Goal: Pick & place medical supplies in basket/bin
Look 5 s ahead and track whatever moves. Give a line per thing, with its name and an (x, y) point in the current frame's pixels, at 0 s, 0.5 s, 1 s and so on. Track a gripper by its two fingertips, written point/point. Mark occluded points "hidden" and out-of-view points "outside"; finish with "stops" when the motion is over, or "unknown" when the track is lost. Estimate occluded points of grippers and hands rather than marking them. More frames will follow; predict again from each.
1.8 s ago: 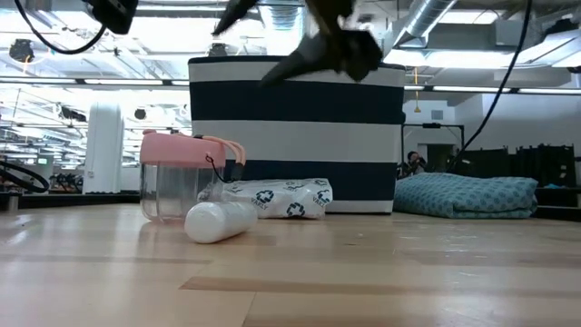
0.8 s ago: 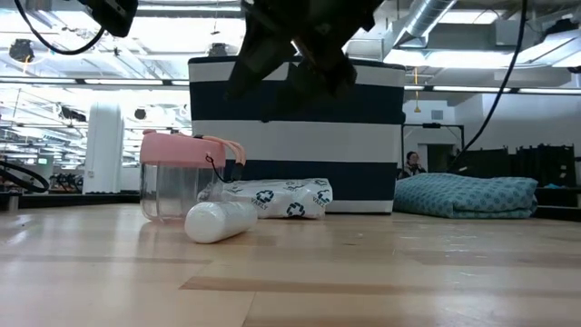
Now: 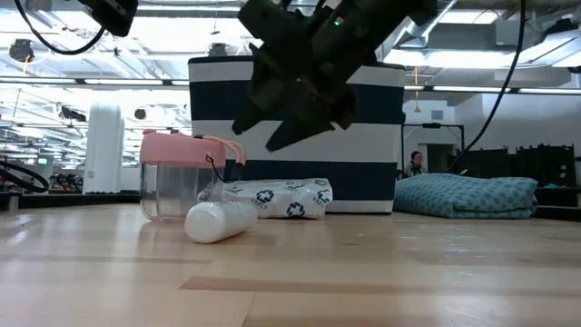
clear bottle with pink lid: (183, 176) (183, 176) (183, 176) (183, 176) (183, 176) (184, 176) (185, 175) (190, 167) (199, 128) (229, 57) (231, 24)
robot's left gripper: outside outside outside outside outside outside outside outside outside outside (163, 11)/(163, 11)
robot's right gripper: (239, 129)/(268, 146) (232, 133)/(260, 152) (231, 135)/(256, 156) (214, 159)/(240, 179) (215, 158)/(238, 176) (224, 166)/(227, 168) (223, 157)/(223, 158) (209, 82)/(210, 82) (212, 37)/(213, 37) outside outside

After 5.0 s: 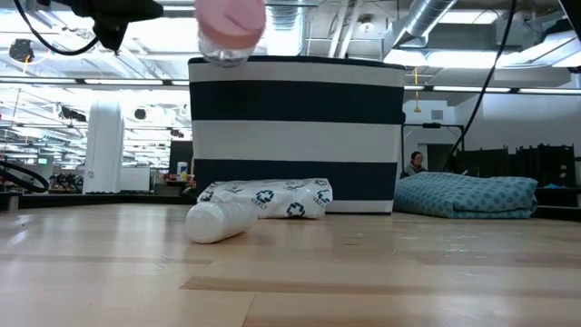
clear bottle with pink lid: (231, 24) (263, 5) hidden hidden hidden hidden hidden hidden hidden hidden hidden
robot's left gripper: (163, 11)/(163, 11) (161, 11)/(161, 11) (161, 11)/(161, 11) (162, 15)/(162, 15) (163, 17)/(163, 17) (163, 18)/(163, 18) (163, 20)/(163, 20) (163, 21)/(163, 21) (162, 23)/(162, 23) (159, 19)/(159, 19) (153, 17)/(153, 17)
robot's right gripper: outside outside outside (296, 35)/(296, 35) (290, 104)/(290, 104) (292, 133)/(292, 133) (289, 124)/(291, 126) (295, 87)/(300, 91) (333, 21)/(337, 33) outside (339, 27)/(313, 42)

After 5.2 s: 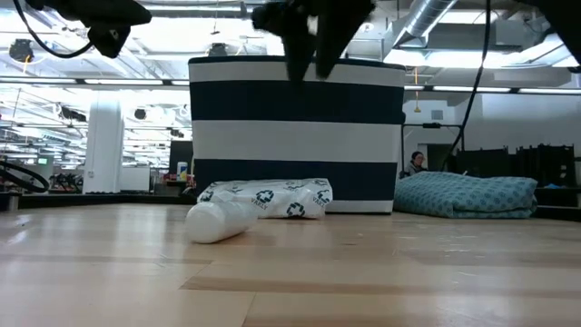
white gauze roll: (221, 222) (221, 222) (221, 222) (226, 218) (237, 218) hidden hidden hidden hidden hidden hidden
robot's left gripper: (151, 17)/(151, 17) (148, 19)/(148, 19) (141, 14)/(141, 14) (132, 14)/(132, 14) (131, 20)/(131, 20) (131, 19)/(131, 19) (136, 20)/(136, 20) (145, 18)/(145, 18) (155, 26)/(155, 26) (158, 30)/(158, 30) (157, 34)/(157, 34)
robot's right gripper: (323, 74)/(297, 82) (268, 125)/(242, 126) (213, 123)/(179, 115) (238, 227)/(201, 213) (244, 243)/(235, 239) (210, 120)/(210, 123) outside outside (238, 73)/(239, 74) (234, 125)/(236, 126) (232, 124)/(236, 126)

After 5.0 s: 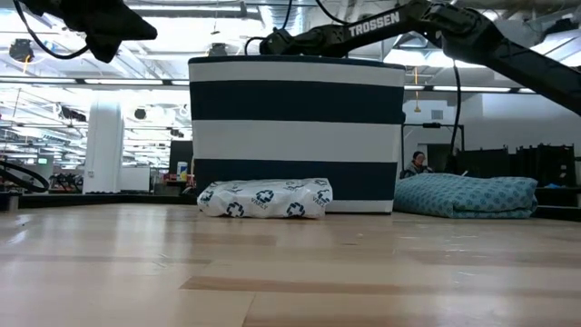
robot's right gripper: (232, 124)/(236, 126) (233, 118)/(244, 125) (275, 41)/(281, 51) outside/(356, 14) (437, 55)/(437, 63) (361, 111)/(369, 128) (326, 153)/(340, 179) (324, 163)/(339, 188) (317, 159)/(331, 183) (317, 163)/(333, 187) (318, 164)/(333, 188)

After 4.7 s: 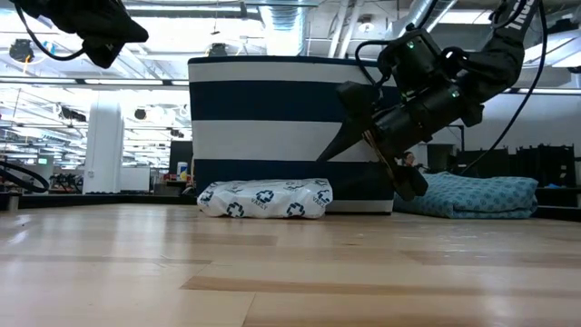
white packet with recycling symbols: (265, 199) (265, 199) (261, 199) (251, 198) (241, 198) (246, 198) (240, 174) (224, 126) (216, 45) (254, 11) (318, 16)
robot's left gripper: (147, 36)/(147, 36) (147, 36)/(147, 36) (147, 36)/(147, 36) (148, 36)/(148, 36) (147, 37)/(147, 37) (146, 40)/(146, 40) (143, 44)/(143, 44) (141, 45)/(141, 45) (141, 46)/(141, 46) (141, 46)/(141, 46) (145, 57)/(145, 57)
robot's right gripper: (317, 163)/(333, 187) (322, 172)/(338, 195) (311, 164)/(327, 188) (283, 170)/(298, 194) (290, 177)/(291, 179) (287, 176)/(287, 176) (253, 121)/(253, 121) (223, 66)/(223, 66) outside outside outside

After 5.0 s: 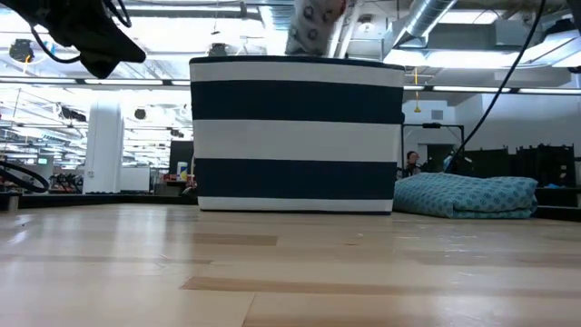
robot's left gripper: (145, 57)/(145, 57) (162, 69)/(162, 69) (175, 69)/(175, 69) (176, 69)/(176, 69) (176, 68)/(176, 68) (172, 31)/(172, 31) outside outside outside outside outside
robot's right gripper: outside (306, 39)/(306, 39) (307, 103)/(307, 103) (306, 107)/(309, 108) (306, 79)/(319, 88) (312, 24)/(325, 40) outside outside outside (510, 23)/(471, 57) (492, 53)/(461, 81)

